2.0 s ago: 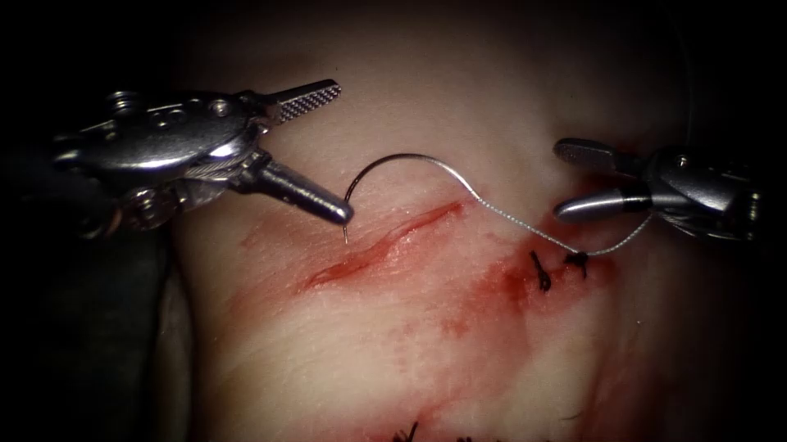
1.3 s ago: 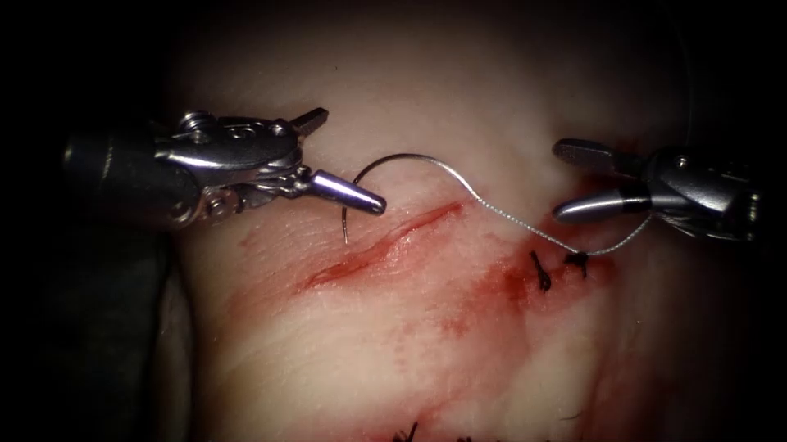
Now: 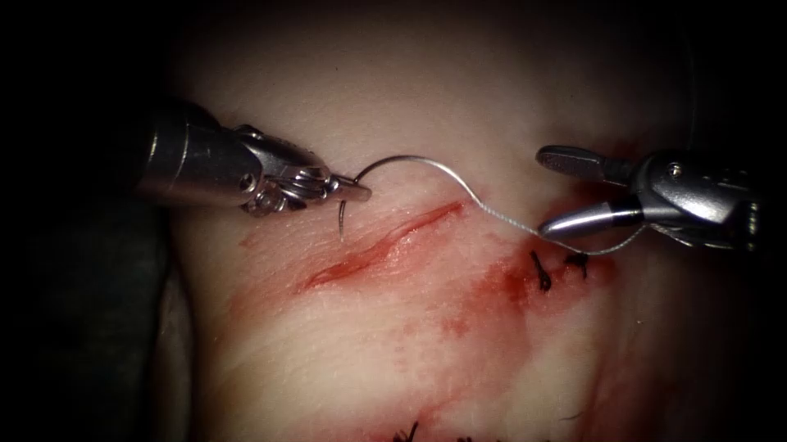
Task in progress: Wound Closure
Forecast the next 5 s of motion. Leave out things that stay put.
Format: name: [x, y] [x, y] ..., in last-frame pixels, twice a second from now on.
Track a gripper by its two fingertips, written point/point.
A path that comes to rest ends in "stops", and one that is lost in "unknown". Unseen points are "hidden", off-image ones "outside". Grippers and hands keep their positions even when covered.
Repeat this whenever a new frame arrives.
curved suture needle: [401, 176] [406, 166] [412, 149] [430, 167] [439, 165] [440, 163] [443, 156] [446, 149] [454, 153] [447, 173] [407, 188]
suture thread: [633, 196] [628, 154] [560, 63] [477, 39] [480, 37] [486, 37] [492, 33] [498, 29] [510, 32] [516, 43] [488, 57]
left gripper: [368, 190]/[370, 195] [377, 188]/[377, 194] [395, 187]/[395, 196] [427, 201]/[428, 215] [438, 200]/[439, 215] [437, 200]/[438, 215] [432, 195]/[432, 225] [428, 190]/[426, 236] [368, 175]/[363, 229] [309, 213]/[303, 252] [362, 326]/[361, 337]
right gripper: [537, 155]/[540, 231] [522, 164]/[525, 244] [503, 156]/[499, 230] [512, 106]/[494, 151] [476, 88]/[453, 131] [455, 92]/[433, 135] [455, 87]/[439, 118] [454, 82]/[445, 100] [457, 76]/[452, 90] [442, 80]/[437, 100] [396, 98]/[393, 121]

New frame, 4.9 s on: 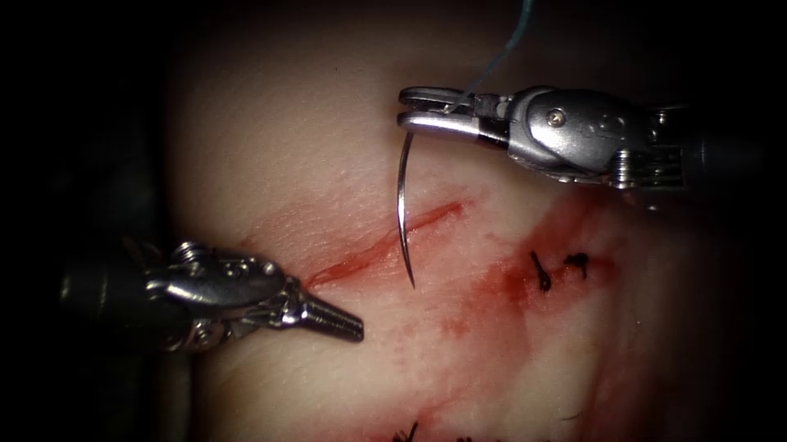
curved suture needle: [412, 189] [386, 185] [361, 181] [346, 184] [341, 192] [340, 197] [340, 198] [341, 199] [341, 206] [342, 213] [345, 228]
suture thread: [503, 49] [427, 87] [350, 126] [301, 171] [284, 204] [276, 228] [268, 254] [261, 280] [263, 287] [265, 293] [267, 304]
left gripper: [363, 325]/[362, 336] [361, 326]/[360, 337] [359, 327]/[358, 338] [355, 329]/[354, 340] [351, 329]/[351, 341] [350, 329]/[350, 342] stops
right gripper: [401, 96]/[398, 119] [374, 107]/[372, 129] [348, 117]/[345, 139] [330, 128]/[328, 148] [324, 141]/[321, 162] [322, 149]/[320, 169] [321, 151]/[320, 171] [321, 153]/[320, 173] [322, 160]/[320, 179] [323, 166]/[321, 185] [325, 183]/[324, 202]

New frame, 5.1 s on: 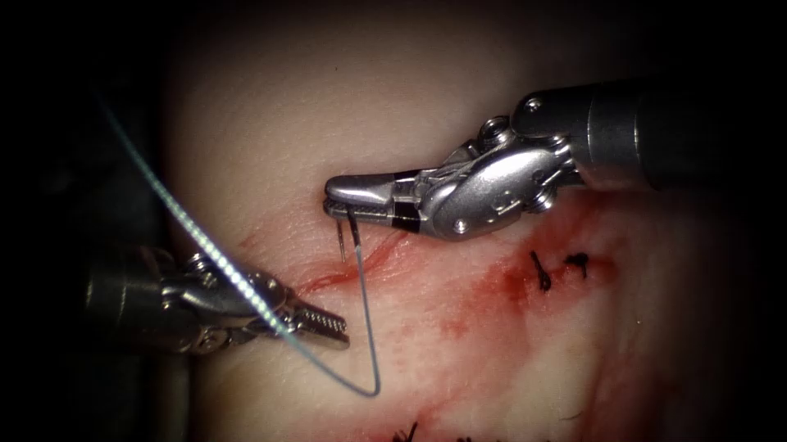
curved suture needle: [346, 231] [347, 242] [349, 242] [344, 227] [340, 229] [338, 229] [338, 228] [340, 230] [346, 238] [352, 246] [353, 248]
suture thread: [267, 306] [271, 313] [277, 296] [282, 250] [282, 181] [297, 126] [335, 90] [354, 70] [344, 74] [334, 77] [332, 78]
left gripper: [346, 325]/[347, 344] [343, 323]/[346, 343] [343, 331]/[346, 349] [352, 356]/[352, 365] [350, 357]/[350, 366] [349, 358]/[349, 367] [350, 358]/[350, 368] [348, 354]/[349, 367] [341, 342]/[344, 363] [334, 330]/[339, 359] [343, 303]/[343, 349]
right gripper: [326, 187]/[325, 206] [327, 201]/[326, 220] [331, 201]/[330, 221] [326, 183]/[323, 203] [322, 181]/[320, 202] [319, 173]/[318, 195] [316, 157]/[316, 178] [317, 153]/[317, 172] [323, 166]/[322, 183] [330, 179]/[327, 193] [331, 184]/[329, 197]

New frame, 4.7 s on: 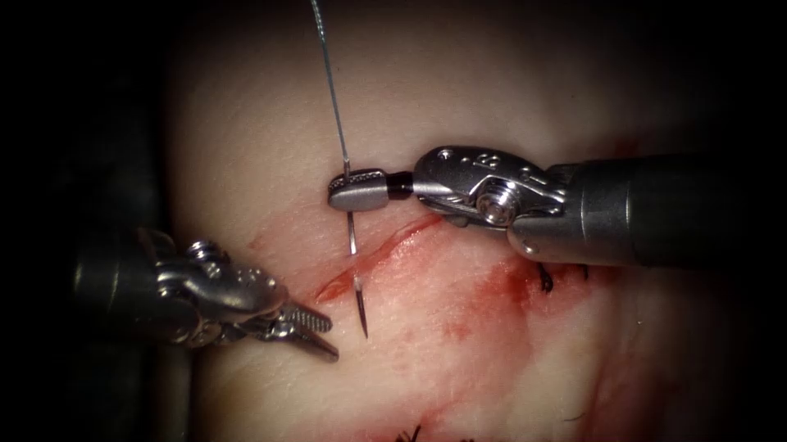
curved suture needle: [354, 249] [353, 247] [352, 244] [353, 242] [347, 267] [358, 292] [310, 207] [287, 187] [260, 178] [195, 133] [201, 140]
suture thread: [330, 79] [333, 78] [337, 77] [339, 76] [305, 80] [292, 117] [292, 148] [304, 172] [312, 196] [301, 216] [302, 214]
left gripper: [331, 325]/[337, 357] [351, 289]/[346, 343] [369, 256]/[356, 329] [375, 286]/[366, 327] [388, 302]/[387, 324] [394, 299]/[396, 315] [321, 150]/[325, 168] [288, 108]/[294, 128] [257, 94]/[264, 114] [186, 56]/[192, 72] [194, 57]/[201, 74]
right gripper: [332, 184]/[330, 198] [331, 184]/[329, 197] [330, 183]/[328, 196] [330, 182]/[328, 194] [329, 167]/[328, 222] [346, 119]/[340, 189] [344, 138]/[336, 210] [307, 220]/[305, 262] [286, 314]/[288, 325] [341, 405]/[346, 413] [351, 397]/[355, 402]

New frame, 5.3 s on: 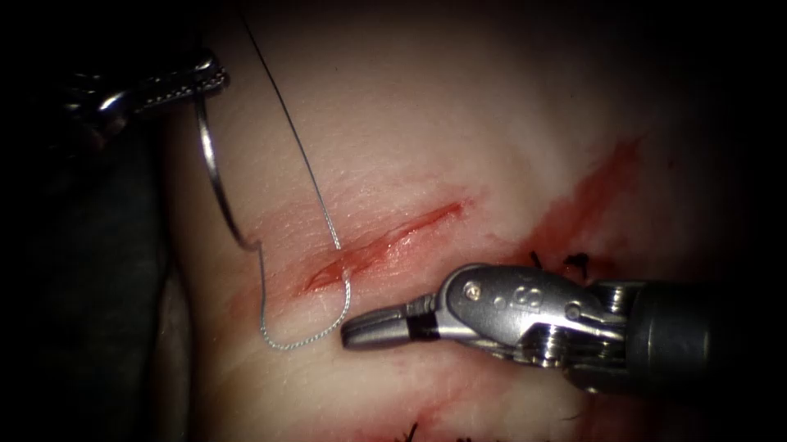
curved suture needle: [218, 161] [219, 166] [202, 153] [202, 155] [200, 153] [197, 152] [246, 189] [268, 207] [275, 232] [282, 257] [289, 281]
suture thread: [307, 221] [314, 225] [310, 215] [307, 211] [311, 213] [312, 214] [348, 252] [393, 252] [384, 263] [375, 274] [365, 285]
left gripper: [218, 63]/[226, 81] [224, 60]/[232, 79] [203, 33]/[211, 52] [203, 34]/[211, 53] [201, 32]/[210, 51] [197, 29]/[205, 50] [250, 91]/[262, 115] [279, 118]/[291, 142] [290, 151]/[300, 174] [300, 184]/[309, 205] [311, 217]/[318, 237]
right gripper: [343, 329]/[344, 341] [355, 276]/[362, 354] [346, 273]/[355, 331] [328, 297]/[328, 311] [331, 285]/[339, 324] [342, 301]/[343, 313] [419, 349]/[422, 363] [539, 296]/[540, 312] [486, 286]/[475, 316] [434, 277]/[409, 320] [381, 268]/[344, 324]

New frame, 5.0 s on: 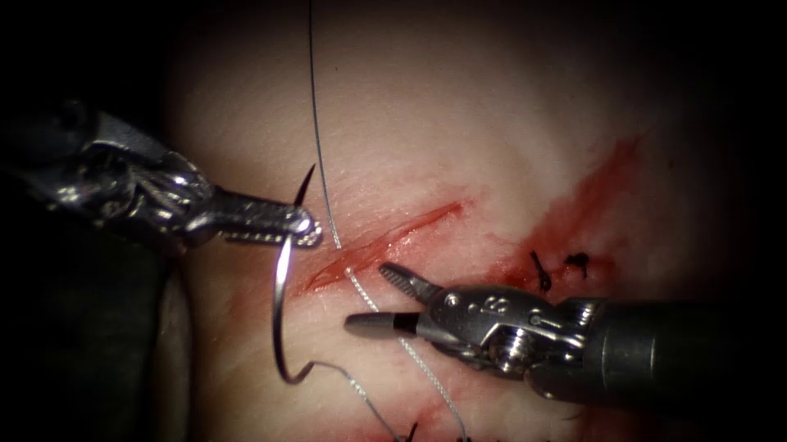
suture thread: [365, 285] [395, 284] [424, 282] [467, 252] [465, 270] [465, 271] [467, 271] [476, 271] [485, 270] [491, 271] [485, 277]
left gripper: [311, 217]/[318, 237] [314, 220]/[321, 240] [316, 222]/[323, 243] [316, 222]/[323, 243] [320, 225]/[326, 246] [323, 226]/[331, 248] stops
right gripper: [381, 268]/[344, 324] [446, 265]/[426, 298] [512, 262]/[508, 273] [658, 222]/[657, 230] [636, 177]/[596, 225] [476, 233]/[444, 293] [433, 248]/[406, 308] [531, 243]/[514, 284] [629, 238]/[621, 260] [685, 233]/[683, 245] [572, 234]/[562, 269]

